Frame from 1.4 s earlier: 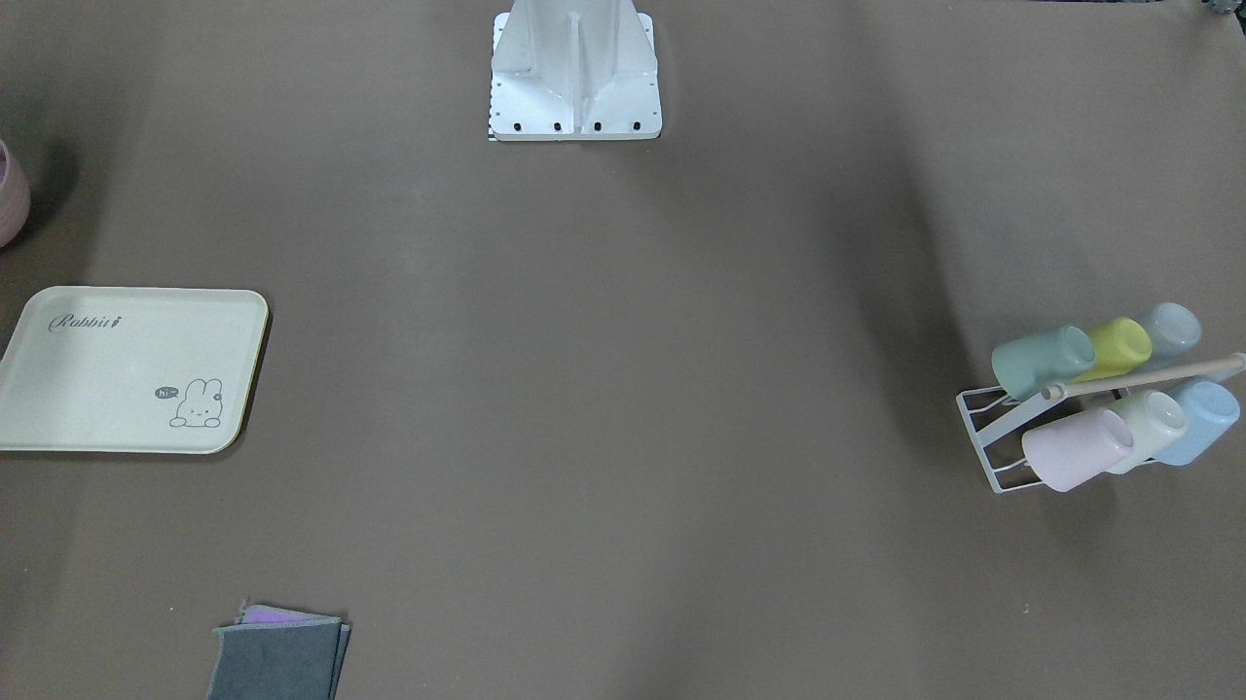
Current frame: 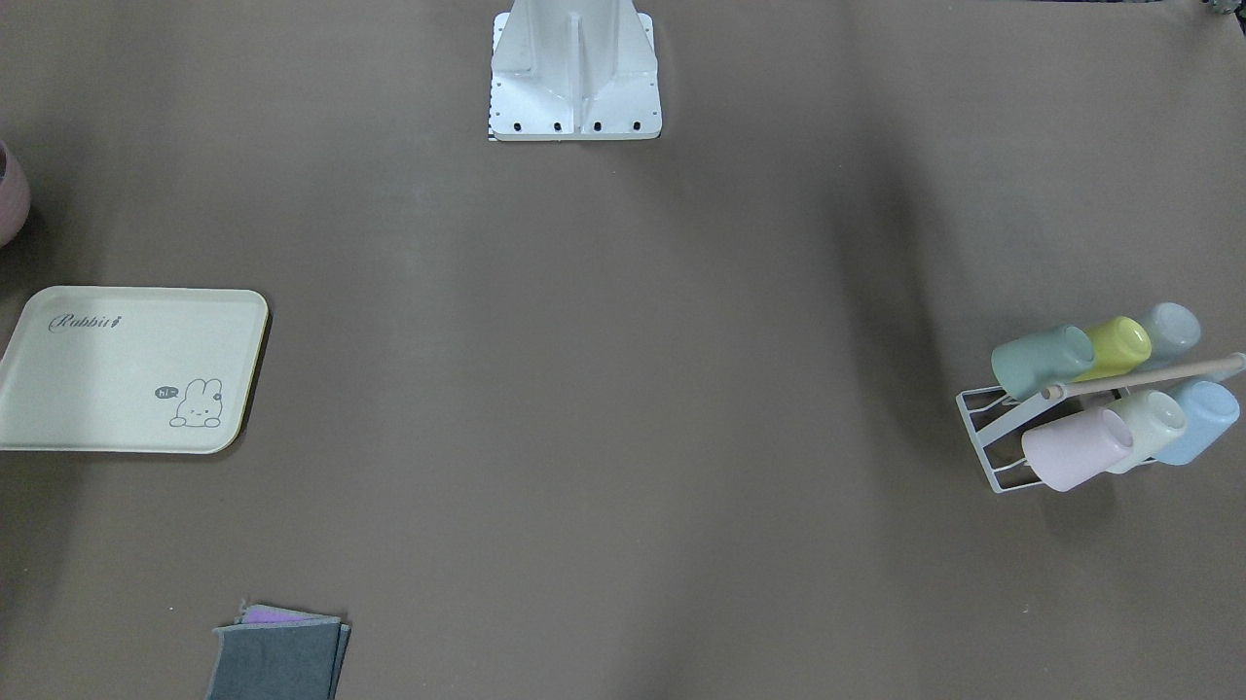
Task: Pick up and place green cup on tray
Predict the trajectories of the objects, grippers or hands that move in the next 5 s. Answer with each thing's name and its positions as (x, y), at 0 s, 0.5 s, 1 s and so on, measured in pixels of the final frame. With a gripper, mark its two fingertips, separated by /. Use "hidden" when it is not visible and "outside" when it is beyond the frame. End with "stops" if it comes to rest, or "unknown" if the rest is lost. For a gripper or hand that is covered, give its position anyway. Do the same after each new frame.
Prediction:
robot's left gripper: outside outside/(1238, 183) (1187, 195)/(1092, 178) (1103, 215)/(1011, 187) (977, 274)/(931, 235) (964, 298)/(961, 258) (1001, 325)/(1016, 290) (1009, 348)/(1032, 316) (1003, 358)/(1029, 328) (1010, 364)/(1040, 335) (1005, 366)/(1041, 337)
robot's right gripper: outside outside outside (1, 378)/outside (41, 370)/outside (36, 364)/outside (39, 362)/(3, 358) (36, 358)/(0, 353) (30, 351)/outside (23, 350)/(7, 347) (20, 351)/(15, 350)

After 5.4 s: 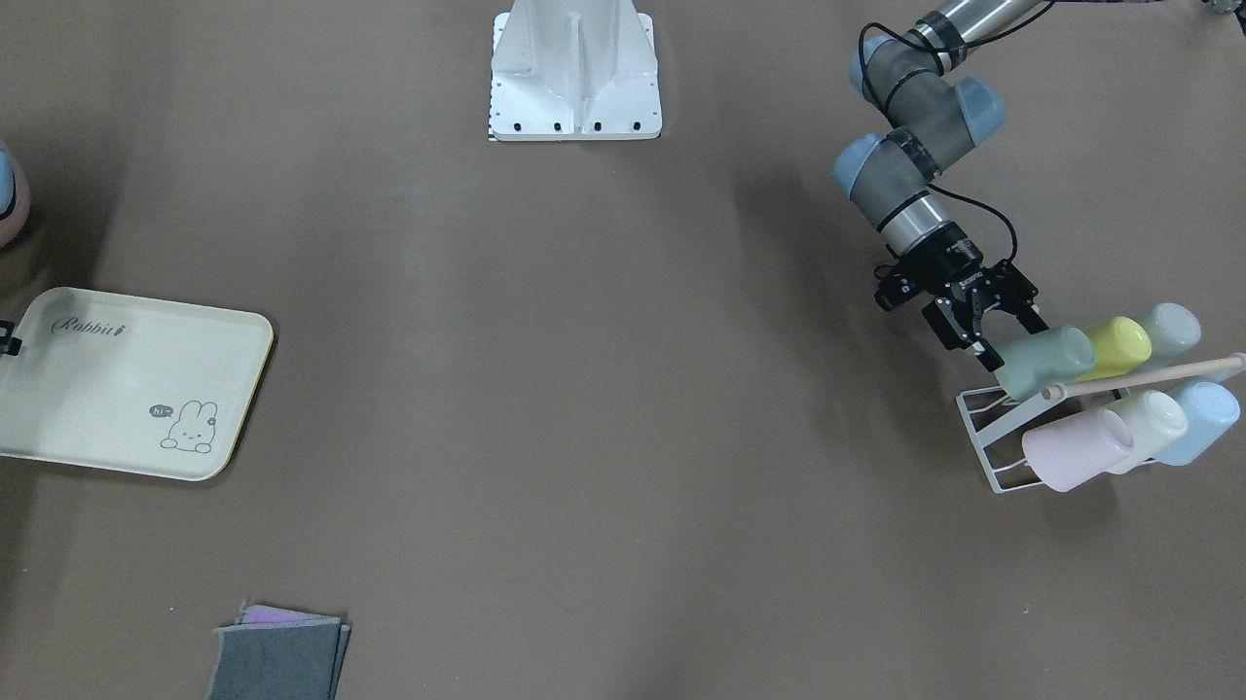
white rabbit tray: (125, 383) (143, 374) (161, 365) (193, 356) (274, 349) (376, 337) (482, 323) (566, 309) (600, 296) (634, 283) (638, 285)
robot's left gripper: (1000, 366)/(1042, 336) (1002, 363)/(1045, 334) (1010, 363)/(1051, 334) (1016, 365)/(1057, 335) (1015, 368)/(1055, 338) (1017, 371)/(1059, 340) (1028, 378)/(1068, 347) (1030, 388)/(1068, 357) (1038, 395)/(1074, 364) (1040, 399)/(1069, 374) (1045, 389)/(1073, 366)
robot's right gripper: (21, 349)/(17, 349) (34, 338)/(30, 338) (41, 328)/(38, 328) (63, 324)/(60, 324) (143, 326)/(140, 326) (254, 323)/(251, 324) (378, 302)/(375, 302) (451, 279)/(448, 279) (506, 267)/(503, 267) (526, 260)/(524, 260) (522, 263)/(516, 264)

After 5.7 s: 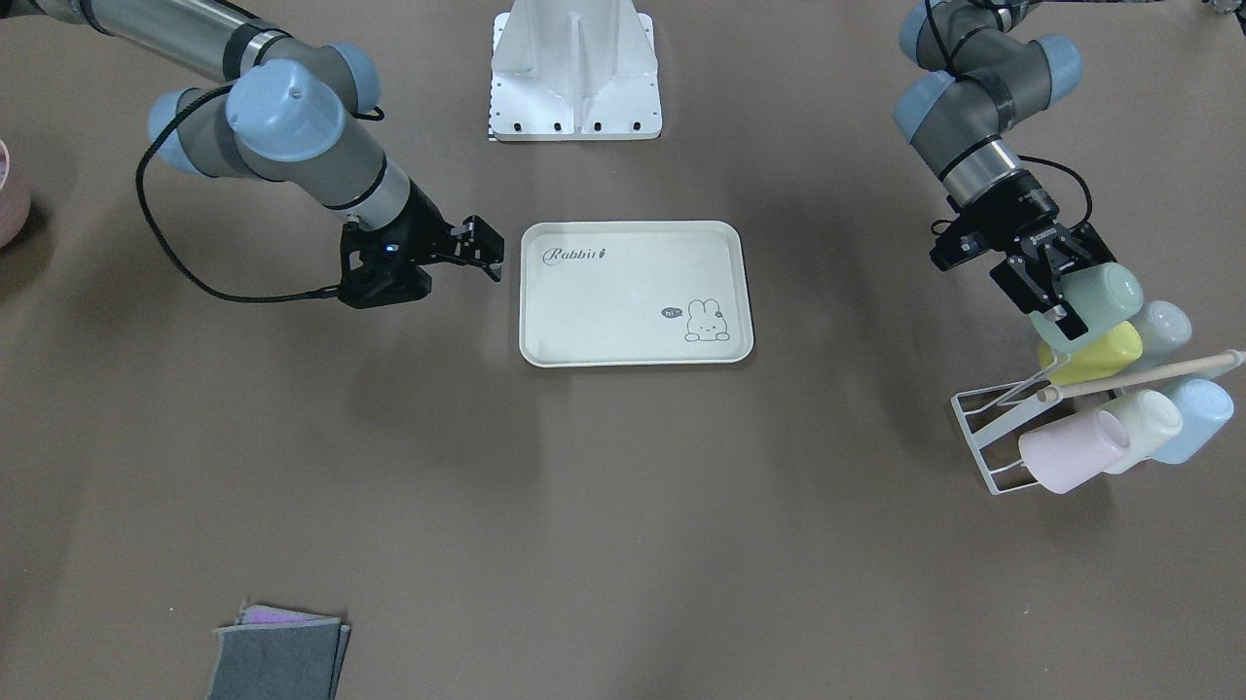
green cup: (1086, 305) (1043, 296) (999, 286) (955, 277) (853, 259) (748, 242) (662, 234) (648, 248) (635, 261) (623, 274) (623, 270)
robot's left gripper: (1082, 336)/(1118, 314) (1085, 294)/(1129, 282) (1055, 279)/(1080, 286) (969, 295)/(958, 307) (873, 289)/(838, 288) (741, 274)/(702, 252) (663, 274)/(628, 241) (644, 297)/(612, 261) (629, 312)/(598, 277) (625, 305)/(595, 271) (625, 302)/(596, 268)
robot's right gripper: (496, 276)/(433, 287) (360, 280)/(295, 297) (229, 272)/(162, 285) (80, 278)/outside outside outside outside outside stops

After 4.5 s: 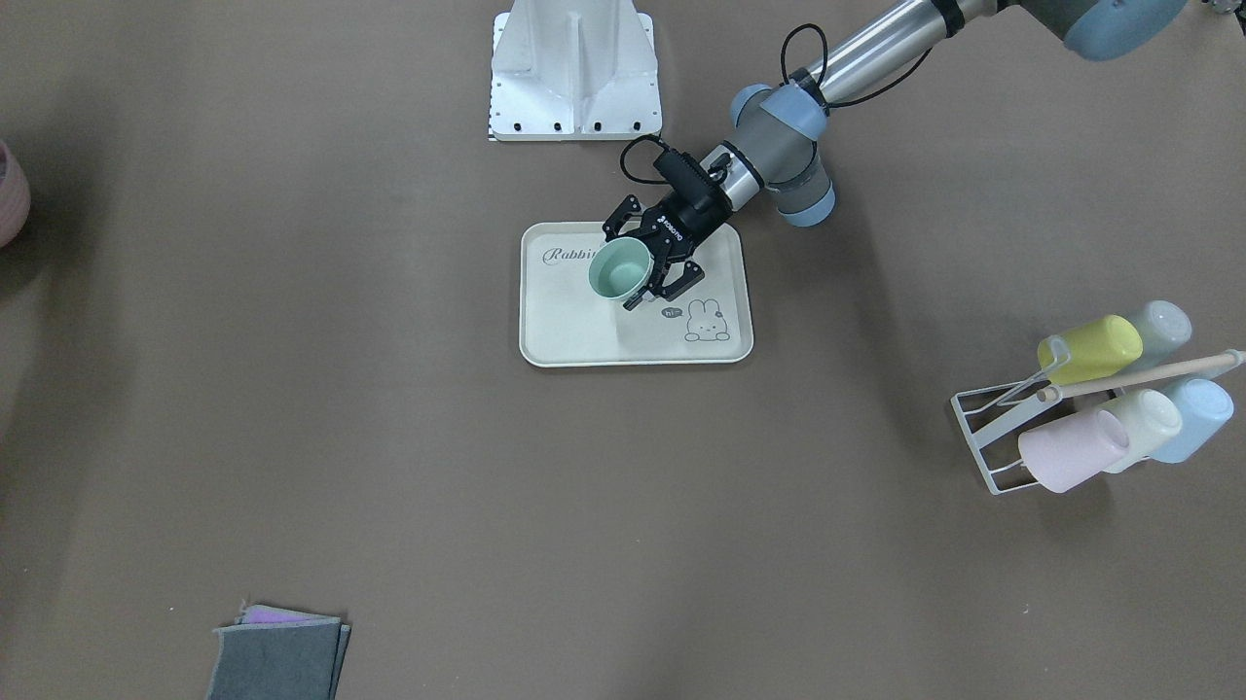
robot's left gripper: (625, 306)/(595, 271) (625, 302)/(596, 268) (627, 302)/(595, 264) (631, 300)/(593, 254) (668, 277)/(628, 230) (694, 232)/(648, 183) (717, 276)/(656, 227) (860, 394)/(763, 354) outside/(1123, 425) outside outside

